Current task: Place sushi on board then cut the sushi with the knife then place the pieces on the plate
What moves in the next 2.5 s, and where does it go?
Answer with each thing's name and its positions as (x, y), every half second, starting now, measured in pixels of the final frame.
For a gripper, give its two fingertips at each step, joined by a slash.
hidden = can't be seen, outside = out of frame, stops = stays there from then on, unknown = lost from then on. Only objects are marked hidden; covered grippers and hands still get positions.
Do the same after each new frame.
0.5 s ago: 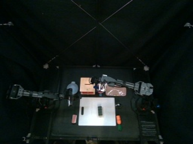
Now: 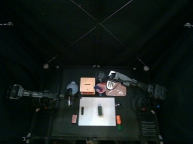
red plastic knife: (105, 84) (107, 89) (106, 99) (104, 102) (102, 103) (101, 104)
left gripper: (82, 97)/(82, 98) (81, 97)/(81, 98) (82, 96)/(82, 97) (87, 99)/(87, 102) (91, 101)/(92, 105) (94, 101)/(94, 107)
right gripper: (106, 84)/(107, 82) (111, 90)/(111, 89) (110, 100)/(110, 98) (108, 102)/(108, 101) (106, 104)/(106, 102) (105, 105)/(104, 103)

